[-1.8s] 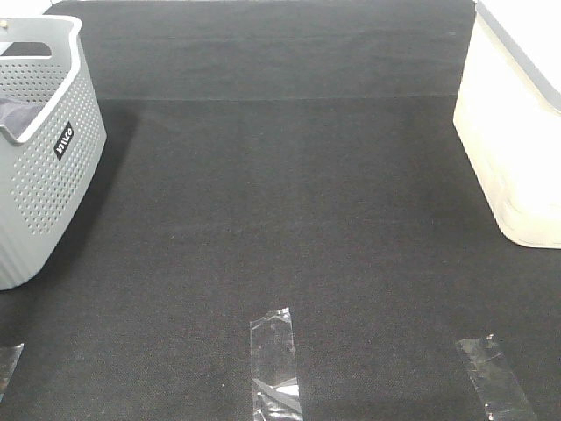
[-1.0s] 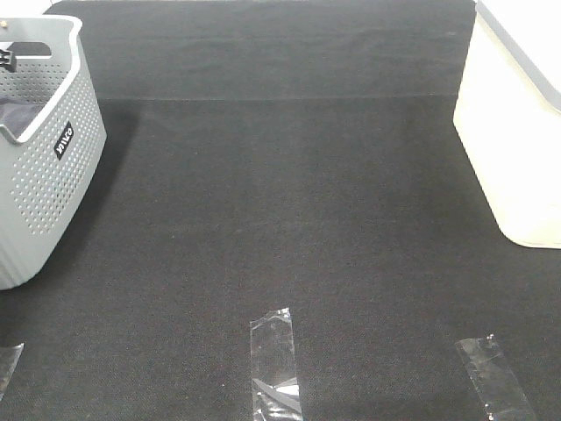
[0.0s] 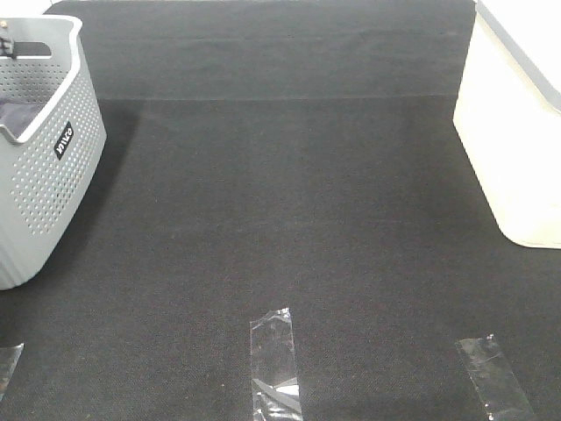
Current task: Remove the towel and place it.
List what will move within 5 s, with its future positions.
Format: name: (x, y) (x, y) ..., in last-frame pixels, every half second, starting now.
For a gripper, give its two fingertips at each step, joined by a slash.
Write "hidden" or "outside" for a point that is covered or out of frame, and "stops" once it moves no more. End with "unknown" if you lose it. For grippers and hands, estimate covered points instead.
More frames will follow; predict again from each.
grey towel: (18, 115) (17, 112) (15, 72) (49, 56) (127, 84) (157, 94) (179, 102) (186, 104) (185, 103) (186, 103) (192, 116)
right gripper: outside outside outside outside outside outside (326, 183)/(352, 170) (303, 183)/(332, 171) (270, 194)/(307, 172) (277, 196)/(307, 177) (285, 198)/(299, 190)

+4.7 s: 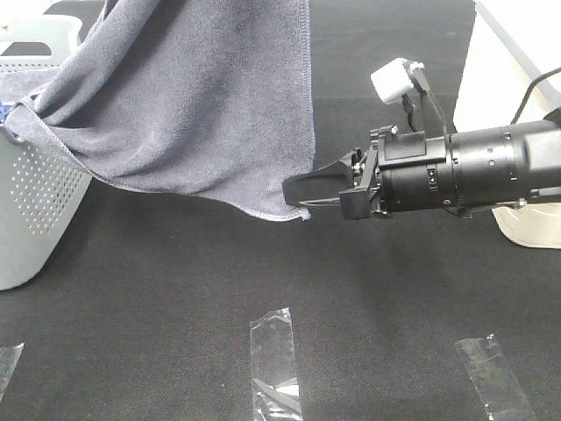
grey towel: (188, 104) (195, 126) (221, 121) (268, 95) (278, 84) (283, 78) (298, 81) (303, 124) (299, 99) (289, 70) (296, 74)
left gripper: outside outside outside outside outside outside (167, 14)/(174, 14) (167, 58)/(174, 58) outside outside outside
right gripper: (284, 192)/(302, 182) (287, 203)/(296, 196) (372, 172)/(371, 166) (464, 60)/(460, 55) outside outside outside (404, 74)/(399, 72) outside outside outside

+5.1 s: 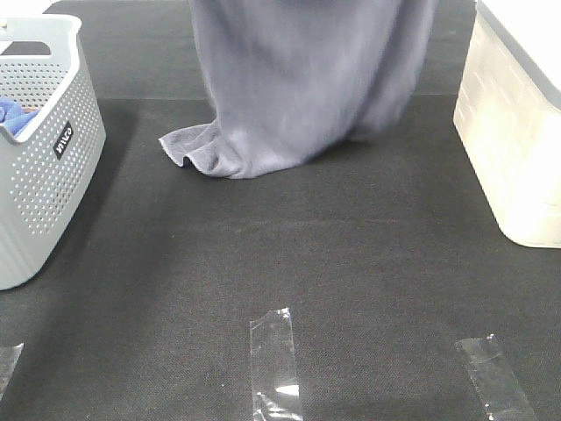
grey towel: (303, 78) (308, 83) (323, 125) (298, 217) (292, 279) (294, 303) stops
left gripper: outside outside (159, 68)/(167, 68) (113, 254)/(123, 255) outside outside outside outside (101, 367)/(145, 367) (116, 225)/(157, 232) (123, 124)/(163, 129)
right gripper: outside outside (474, 106)/(467, 103) (521, 266)/(513, 261) outside outside outside outside (559, 259)/(528, 254) (526, 149)/(463, 154) (425, 75)/(383, 78)

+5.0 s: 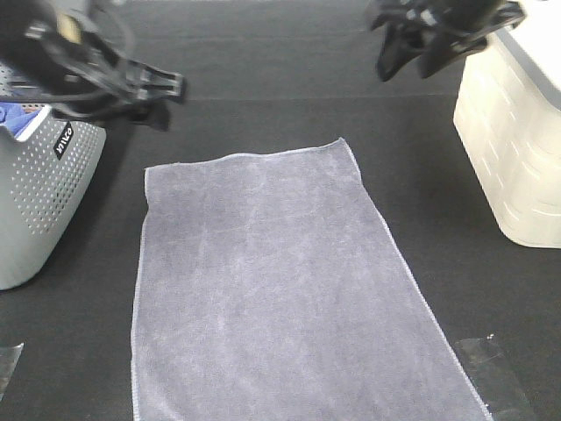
grey towel: (290, 303) (290, 303) (290, 303) (290, 303) (290, 303) (295, 301) (302, 297) (303, 296) (303, 296) (306, 278) (305, 259)
left gripper: (123, 124)/(163, 129) (165, 145)/(209, 147) (167, 146)/(212, 149) (166, 152)/(210, 156) (165, 155)/(210, 158) (165, 157)/(208, 159) (166, 159)/(206, 160) (176, 164)/(199, 165) (189, 167)/(193, 168) (188, 115)/(193, 116) (191, 81)/(195, 82)
right gripper: (425, 75)/(383, 78) (374, 111)/(342, 116) (357, 137)/(328, 144) (354, 153)/(330, 160) (345, 157)/(335, 160) (359, 151)/(354, 153) (382, 142)/(378, 144) (388, 139)/(384, 141) (388, 139)/(384, 141) (390, 119)/(386, 120) (391, 86)/(386, 86)

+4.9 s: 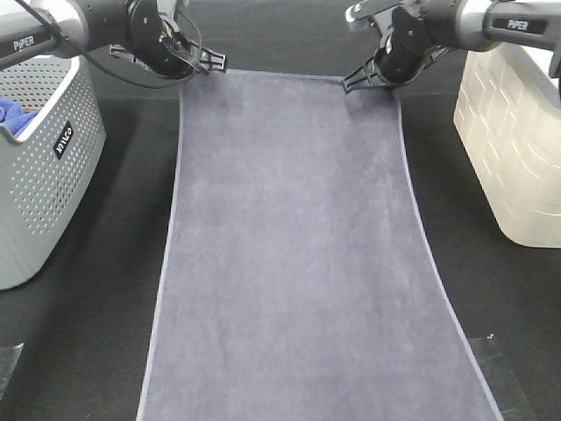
grey towel: (303, 261) (309, 257) (309, 268) (309, 275) (308, 276) (306, 271) (308, 281) stops
left gripper: (186, 80)/(190, 81) (204, 86)/(209, 87) (203, 109)/(208, 110) (204, 108)/(209, 109) (203, 92)/(208, 92) (198, 61)/(205, 51) (187, 68)/(205, 47) (159, 28)/(204, 23) outside outside outside
right gripper: (390, 89)/(386, 89) (392, 81)/(387, 80) (377, 102)/(372, 99) (375, 108)/(369, 93) (377, 105)/(369, 81) (384, 90)/(376, 64) (387, 88)/(379, 61) (410, 69)/(378, 60) (447, 41)/(386, 47) (458, 32)/(394, 38) outside

